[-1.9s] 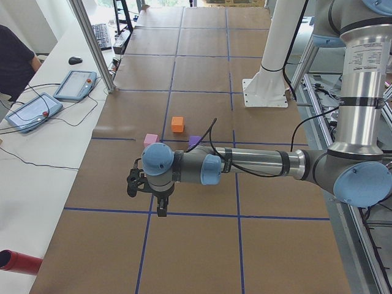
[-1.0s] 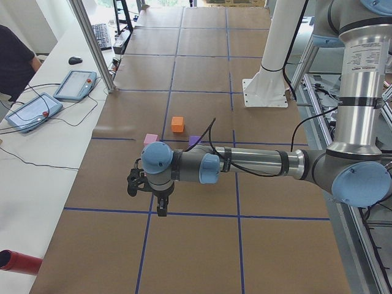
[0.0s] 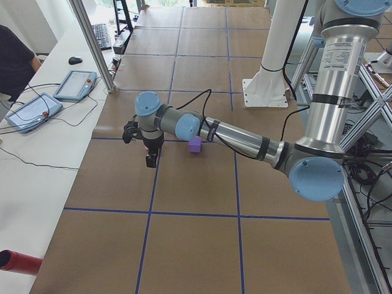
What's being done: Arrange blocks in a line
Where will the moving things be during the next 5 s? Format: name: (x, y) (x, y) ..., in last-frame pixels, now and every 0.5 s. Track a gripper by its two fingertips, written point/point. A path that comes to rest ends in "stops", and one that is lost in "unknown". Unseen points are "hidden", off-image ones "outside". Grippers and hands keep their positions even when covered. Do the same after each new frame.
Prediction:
orange block: hidden (178, 124) (178, 124) (178, 124) (178, 124) (178, 124) (178, 124) (178, 124) (178, 124) (175, 124) (169, 123)
robot's left gripper: (154, 170)/(159, 152) (157, 136)/(162, 121) (170, 123)/(174, 110) (173, 123)/(176, 111) (174, 126)/(177, 114) (176, 127)/(178, 115) (178, 129)/(180, 117) (178, 131)/(180, 119) (177, 131)/(180, 119) (177, 128)/(178, 120) (166, 121)/(167, 113)

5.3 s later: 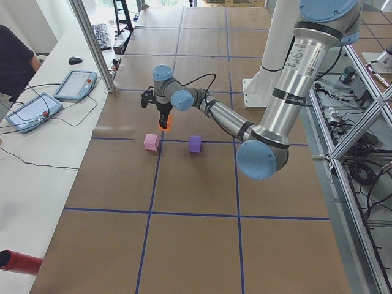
orange block: (165, 123) (167, 130) (169, 137) (171, 144) stops
robot's left gripper: (166, 131)/(168, 123) (169, 146)/(172, 138) (168, 148)/(171, 140) (170, 149)/(172, 141) (171, 148)/(173, 140) (171, 149)/(174, 140) (172, 149)/(174, 141) (173, 150)/(175, 142) (173, 150)/(176, 139) (172, 149)/(176, 136) (169, 145)/(173, 131)

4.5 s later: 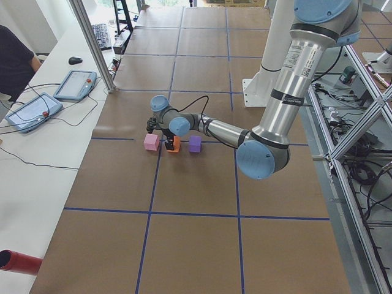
robot's left gripper: (172, 149)/(176, 136) (170, 145)/(173, 131) (161, 145)/(165, 130) (144, 174)/(151, 156) (153, 205)/(159, 184) (158, 215)/(161, 192) (158, 215)/(162, 192) (164, 217)/(167, 194) (167, 218)/(171, 195) (170, 212)/(174, 189) (172, 212)/(175, 190)

